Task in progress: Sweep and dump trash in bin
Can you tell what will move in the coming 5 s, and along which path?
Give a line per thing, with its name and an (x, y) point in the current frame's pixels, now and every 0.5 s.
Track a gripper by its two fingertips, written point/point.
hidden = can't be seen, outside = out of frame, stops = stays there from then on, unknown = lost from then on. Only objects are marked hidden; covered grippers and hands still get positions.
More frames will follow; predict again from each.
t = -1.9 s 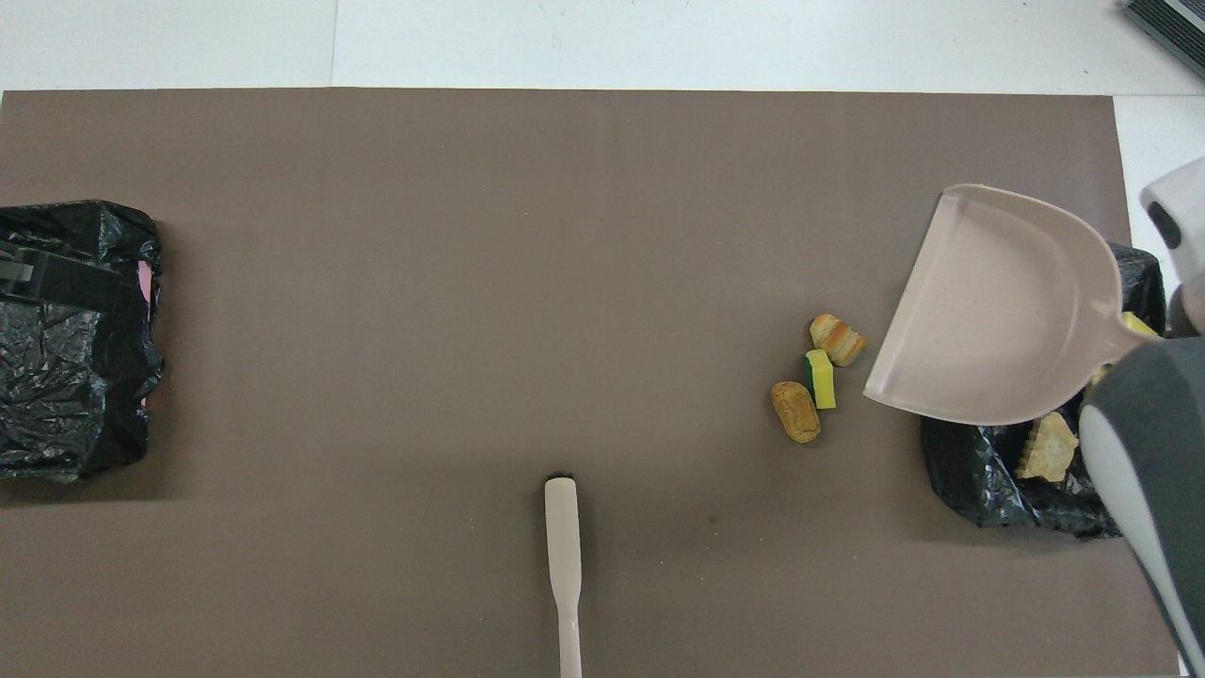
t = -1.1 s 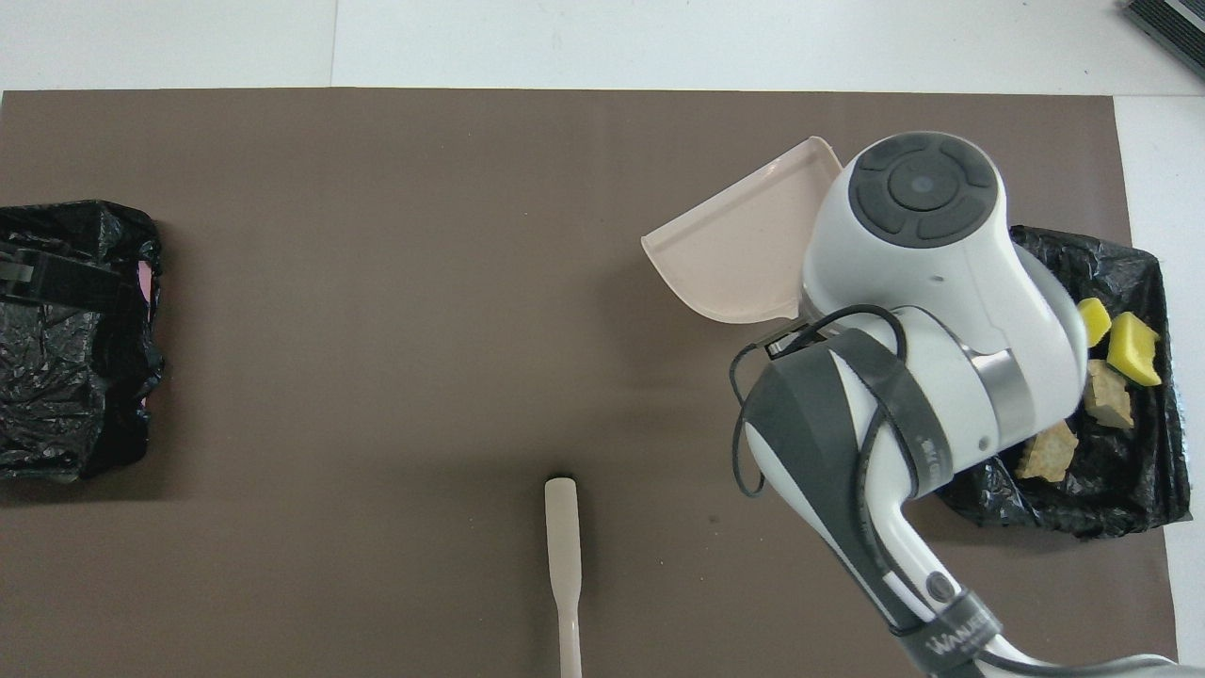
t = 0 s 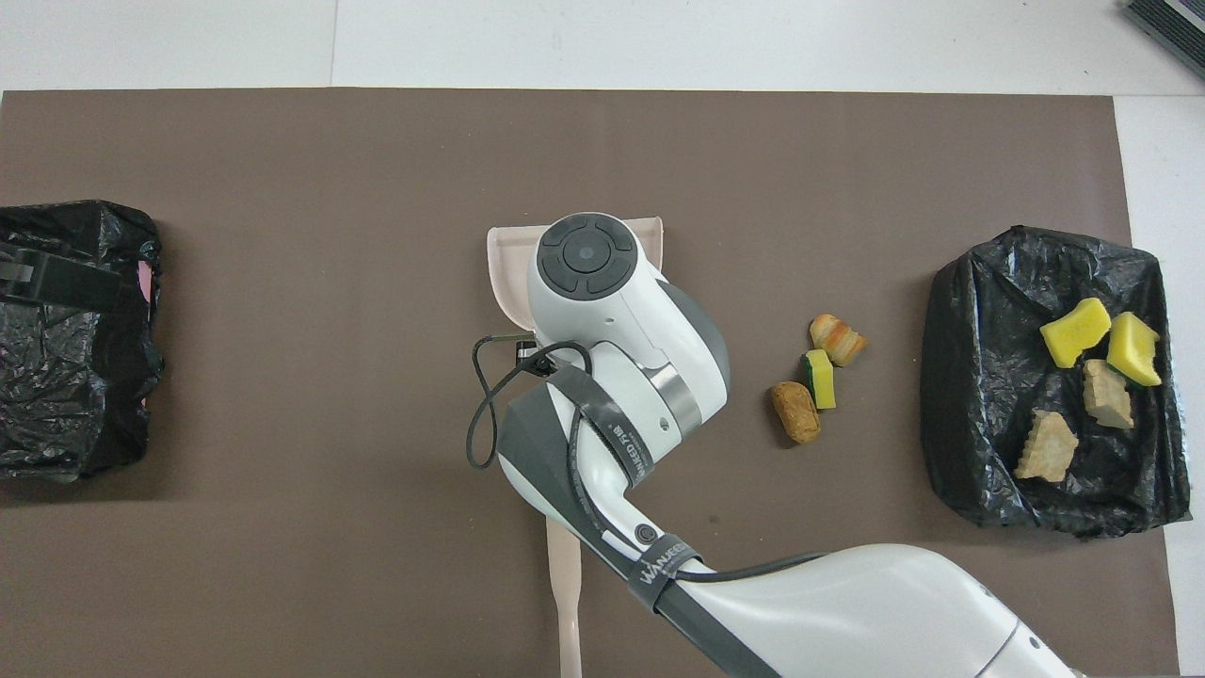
robot's left gripper: (118, 299)/outside (118, 299)/outside (118, 299)/outside (119, 299)/outside (153, 270)/(39, 250) (331, 241)/(235, 222) (492, 267)/(411, 247) (566, 326)/(497, 310) (580, 355)/(513, 342) (577, 357)/(520, 349) (561, 356)/(537, 352)
robot's right gripper: (589, 372)/(565, 373) (570, 376)/(546, 376) (569, 373)/(528, 371) (594, 390)/(516, 390) (652, 490)/(560, 496) (645, 602)/(557, 611) (644, 654)/(562, 662) (623, 664)/(545, 672) (613, 665)/(539, 671) (612, 659)/(540, 663) (605, 651)/(543, 655)

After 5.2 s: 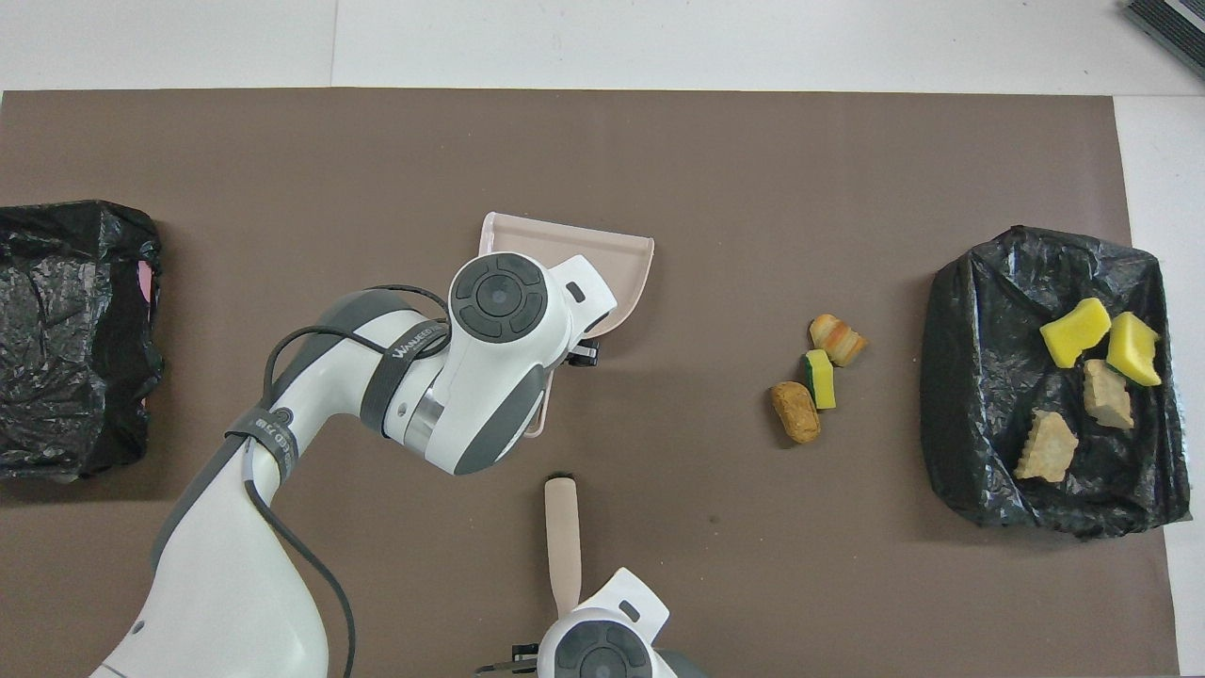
beige dustpan: (561, 301) (550, 285) (541, 286) (537, 302) (543, 308) (560, 337) (569, 376) (572, 402) (570, 408) stops
beige hand brush: (565, 580) (568, 582) (594, 576) (659, 563) (764, 502) (891, 433) (904, 414) (864, 432) (799, 459) (729, 486) (672, 495)
brown oval nugget: (795, 411) (795, 411) (795, 411) (795, 411) (795, 411) (795, 411) (795, 411) (788, 417) (739, 439) (679, 465) (603, 468)
yellow-green sponge piece: (819, 379) (819, 379) (819, 379) (819, 379) (819, 379) (819, 379) (819, 379) (804, 386) (748, 407) (682, 430) (626, 426)
striped croissant piece: (838, 339) (838, 339) (838, 339) (838, 339) (838, 339) (838, 339) (835, 339) (808, 348) (750, 369) (684, 392) (634, 394)
robot's left gripper: (559, 354)/(536, 350) (518, 342)/(496, 332) (493, 337)/(475, 320) (474, 337)/(464, 314) (482, 341)/(473, 319) (498, 356)/(493, 332) (509, 398)/(505, 374) (513, 432)/(508, 408) (507, 438)/(502, 413) stops
robot's right gripper: (593, 651)/(553, 653) (579, 649)/(559, 651) (583, 653)/(563, 654) (664, 639)/(642, 642) (788, 569)/(765, 570) (926, 485)/(904, 490) (931, 459)/(910, 464) (888, 482)/(869, 486) (817, 511)/(799, 516) (747, 539)/(729, 544) (682, 552)/(663, 554)

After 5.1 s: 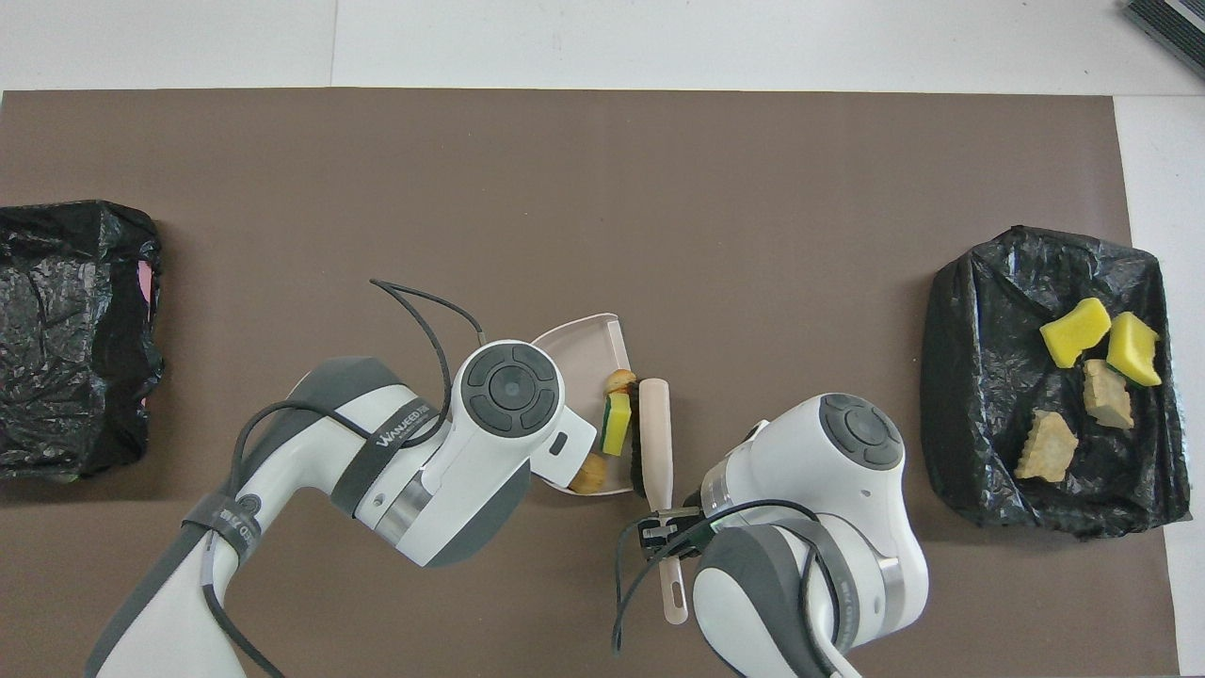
beige dustpan: (559, 411) (554, 409) (550, 402) (520, 357) (458, 302) (311, 268) (148, 250) (21, 279) (6, 330) hidden hidden
beige hand brush: (661, 495) (640, 497) (701, 481) (726, 510) (688, 544) (668, 557) (656, 564) (647, 568) (630, 575) stops
brown oval nugget: (586, 467) hidden (529, 377) (495, 334) (429, 284) (277, 258) (149, 243) hidden hidden hidden (30, 312)
yellow-green sponge piece: (614, 424) (578, 403) (568, 400) (537, 357) (477, 303) (329, 274) (160, 261) (21, 275) hidden hidden (4, 360)
striped croissant piece: (623, 394) (608, 392) (605, 392) (575, 348) (516, 295) (372, 260) (206, 238) (66, 247) hidden hidden (68, 337)
robot's left gripper: (501, 441)/(495, 416) (496, 437)/(491, 413) (488, 421)/(486, 396) (444, 366)/(443, 341) (373, 310)/(372, 283) (224, 293)/(217, 264) (48, 295)/(36, 266) outside outside outside outside
robot's right gripper: (671, 554)/(653, 555) (653, 558)/(634, 559) (721, 541)/(700, 543) (743, 577)/(720, 577) (698, 617)/(675, 615) (671, 631)/(648, 629) (666, 642)/(645, 641) (657, 638)/(636, 637) (638, 649)/(618, 649) stops

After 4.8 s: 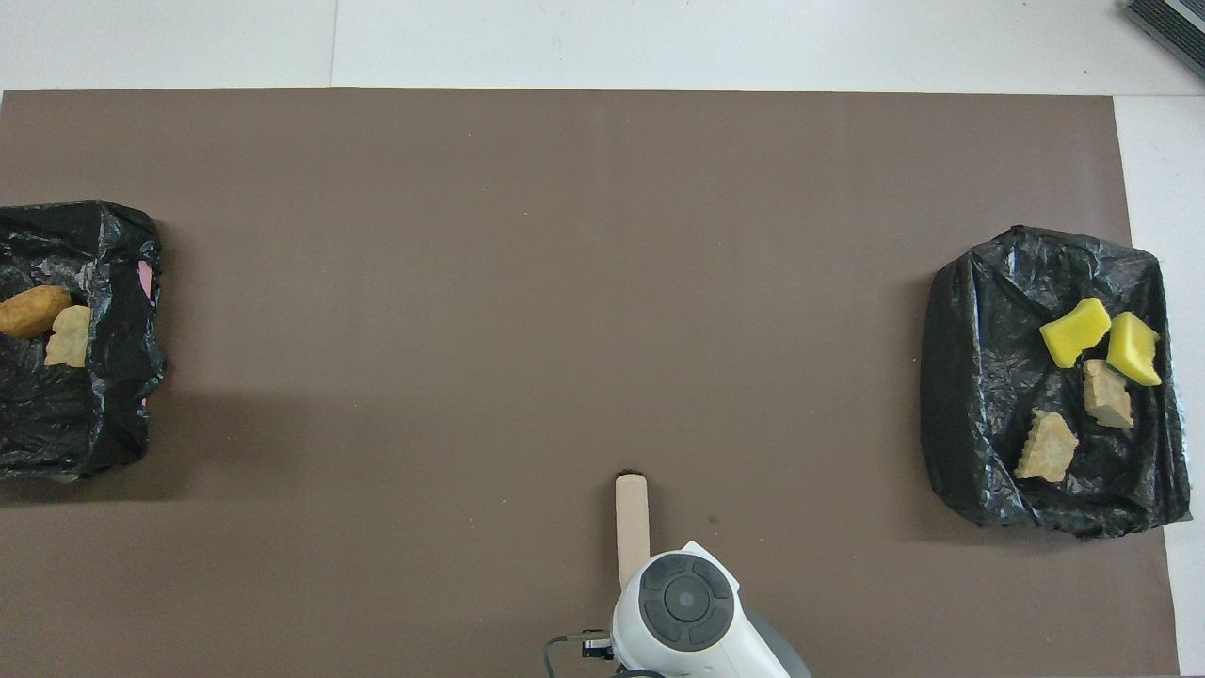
beige dustpan: hidden hidden (8, 298) (79, 279) (198, 268) (336, 257) (463, 238) (552, 233) (604, 231) (640, 262) (655, 293)
robot's left gripper: outside outside outside outside (84, 297)/(78, 267) (254, 308)/(240, 283) (410, 292)/(389, 274) (514, 296)/(489, 284) (584, 297)/(558, 291) (643, 330)/(617, 326) (663, 351)/(638, 348)
robot's right gripper: (647, 651)/(627, 651) (646, 645)/(626, 645) (649, 645)/(623, 645) (661, 635)/(589, 637) (668, 599)/(594, 600) (724, 544)/(643, 542) (809, 478)/(720, 475) (976, 396)/(882, 401) (1096, 374)/(994, 376) (1172, 364)/(1061, 363) (1163, 362)/(1054, 363)

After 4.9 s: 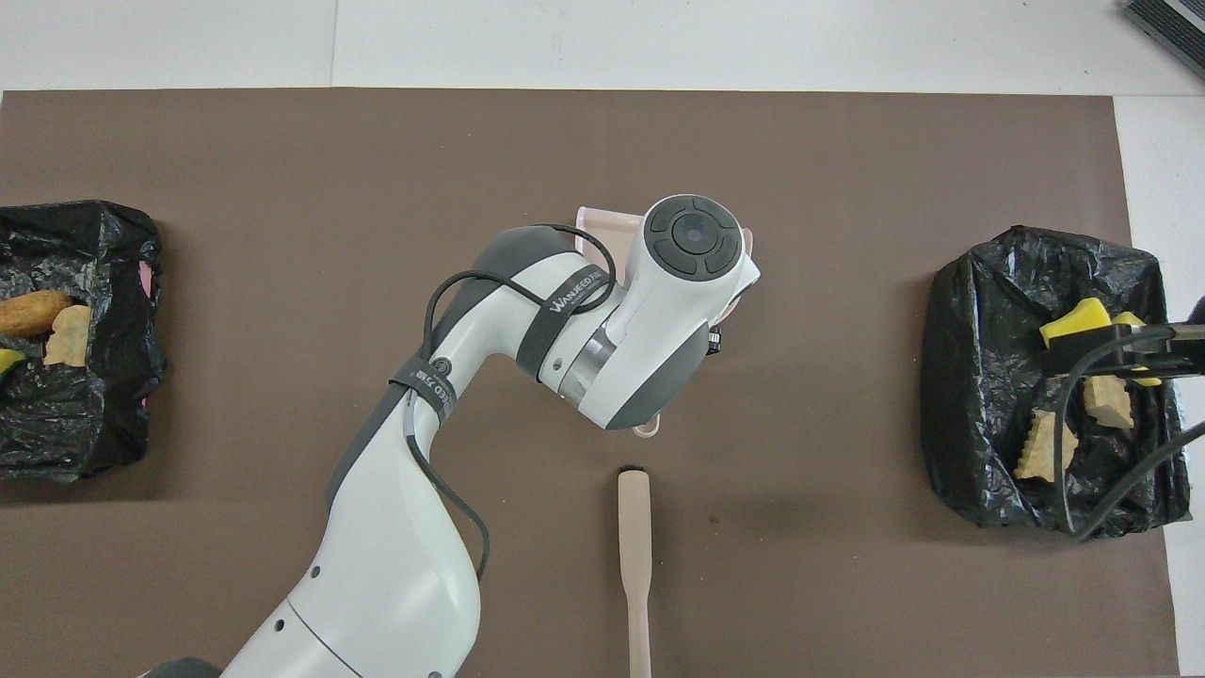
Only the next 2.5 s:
beige dustpan: (661, 294) (635, 288) stops
robot's left gripper: (665, 352)/(640, 349) (643, 341)/(619, 339) (647, 334)/(610, 332) (608, 285)/(532, 288) (435, 273)/(349, 268) (201, 315)/(96, 300)

